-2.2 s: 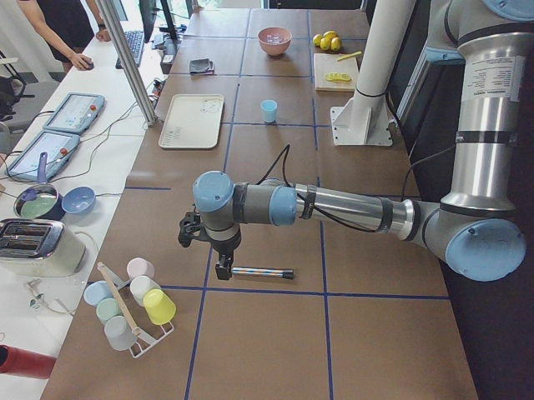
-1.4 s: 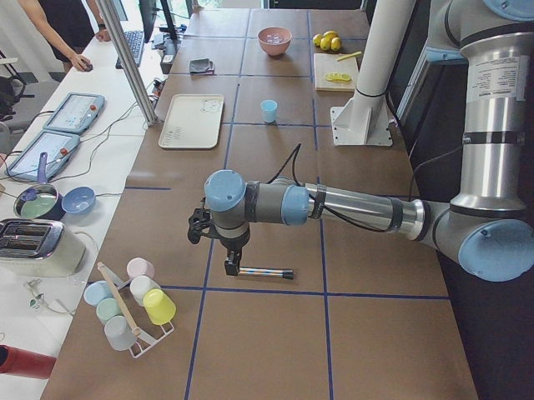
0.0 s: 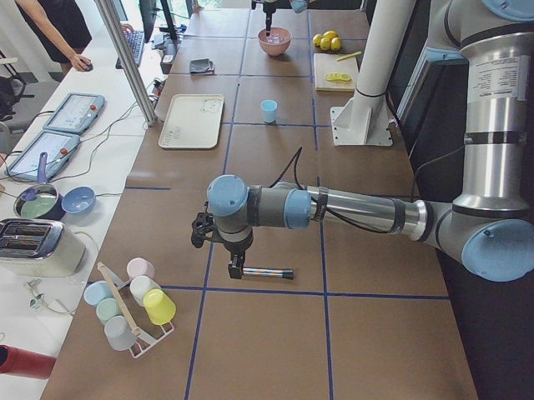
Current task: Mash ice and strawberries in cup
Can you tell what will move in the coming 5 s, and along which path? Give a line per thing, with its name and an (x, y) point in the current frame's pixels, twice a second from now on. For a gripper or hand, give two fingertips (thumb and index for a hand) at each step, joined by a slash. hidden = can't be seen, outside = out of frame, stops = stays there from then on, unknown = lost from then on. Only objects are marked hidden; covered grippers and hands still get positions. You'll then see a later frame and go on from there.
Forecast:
clear ice cube: (270, 40) (270, 40) (270, 40) (269, 43) (266, 59) (263, 75) (261, 90) (263, 96) (265, 102) hidden hidden
hand on the right: (127, 32)/(133, 32) (128, 33)/(135, 33) (129, 34)/(136, 34) (129, 35)/(138, 35) outside outside outside outside (101, 39)/(108, 39) stops
robot's right gripper: (267, 38)/(267, 30) (267, 41)/(268, 34) (268, 42)/(268, 39) (268, 41)/(268, 39) (260, 38)/(260, 37) (253, 55)/(254, 55) (260, 92)/(261, 91) (266, 106)/(268, 105) (267, 106)/(269, 105) (263, 103)/(270, 98) (261, 75)/(267, 71)

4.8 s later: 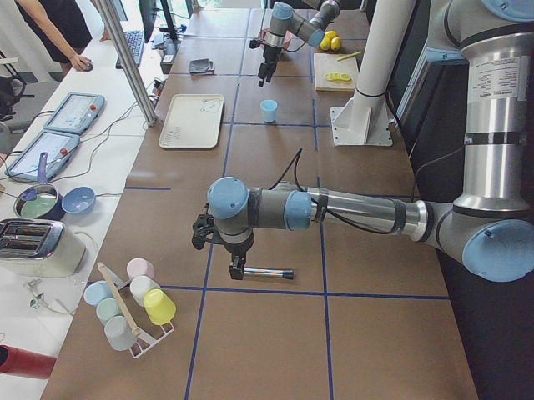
robot's left gripper: (241, 273)/(246, 244) (241, 273)/(246, 244) (240, 270)/(245, 240) (243, 261)/(248, 232) (243, 259)/(249, 230) stops
robot's right gripper: (261, 91)/(268, 87) (261, 61)/(267, 57) (262, 40)/(270, 35) (264, 36)/(274, 32) (267, 38)/(277, 33) (270, 41)/(280, 38) (272, 43)/(281, 40) (272, 43)/(281, 40) (272, 43)/(280, 40) stops

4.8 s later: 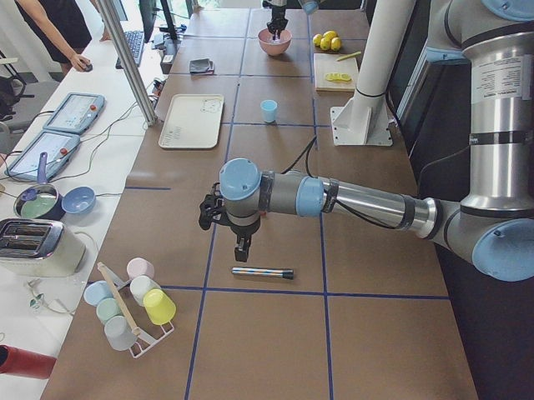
clear ice cube: (276, 39) (271, 39) (269, 69) (268, 97) (267, 101) hidden hidden hidden hidden hidden hidden
hand on the left: (88, 61)/(89, 67) (88, 61)/(89, 67) (84, 57)/(83, 68) (78, 52)/(75, 65) (64, 40)/(63, 49) (60, 34)/(59, 41) (64, 35)/(63, 41) (71, 35)/(70, 41) (78, 34)/(78, 41) outside outside
hand on the right: (101, 39)/(108, 39) (101, 39)/(108, 39) (85, 26)/(91, 27) (71, 13)/(75, 16) outside outside outside outside outside outside outside
robot's right gripper: (273, 41)/(277, 40) (268, 40)/(272, 40) (266, 60)/(270, 60) (264, 99)/(268, 99) (264, 105)/(268, 104) (263, 104)/(270, 103) (260, 86)/(274, 84) (255, 61)/(268, 58) (262, 41)/(272, 36) (270, 36)/(277, 29) (271, 38)/(277, 30)

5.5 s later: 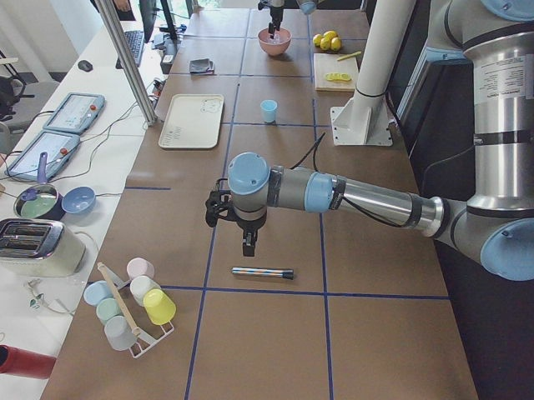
clear ice cube: (275, 39) (275, 39) (275, 39) (273, 39) (271, 57) (271, 84) hidden hidden hidden hidden hidden
robot's right gripper: (272, 40)/(277, 32) (273, 42)/(278, 35) (275, 41)/(277, 38) (273, 39)/(274, 37) (269, 60)/(270, 59) (270, 90)/(272, 89) (269, 103)/(272, 103) (267, 104)/(273, 102) (259, 85)/(270, 83) (251, 46)/(259, 43) (253, 28)/(258, 23)

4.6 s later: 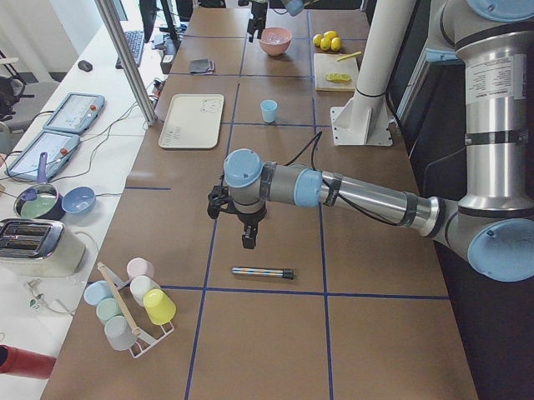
red strawberry: hidden hidden hidden hidden (264, 212) (264, 212) (264, 212) (262, 203) (260, 192) (258, 182) hidden
robot's left gripper: (252, 244)/(257, 217) (249, 242)/(256, 215) (250, 239)/(258, 212) (252, 241)/(260, 215) (259, 230)/(264, 209) (257, 226)/(260, 206) (257, 220)/(259, 201) (262, 223)/(264, 205) (263, 217)/(264, 210) (260, 190)/(261, 183) (263, 133)/(263, 127)
robot's right gripper: (251, 40)/(257, 36) (255, 27)/(258, 21) (265, 14)/(264, 7) (274, 5)/outside stops

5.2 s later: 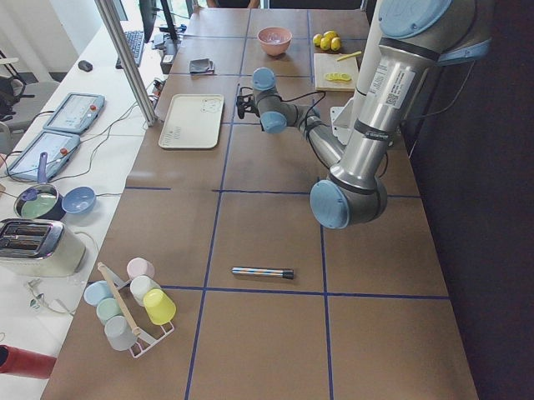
robot's left gripper: (266, 121)/(266, 114) (264, 107)/(264, 101) (265, 104)/(264, 98) (267, 105)/(267, 99) (268, 107)/(267, 96) (263, 111)/(263, 96) (244, 157)/(247, 141) (238, 222)/(244, 204) (240, 264)/(242, 245) (239, 275)/(241, 256) (247, 276)/(249, 256)

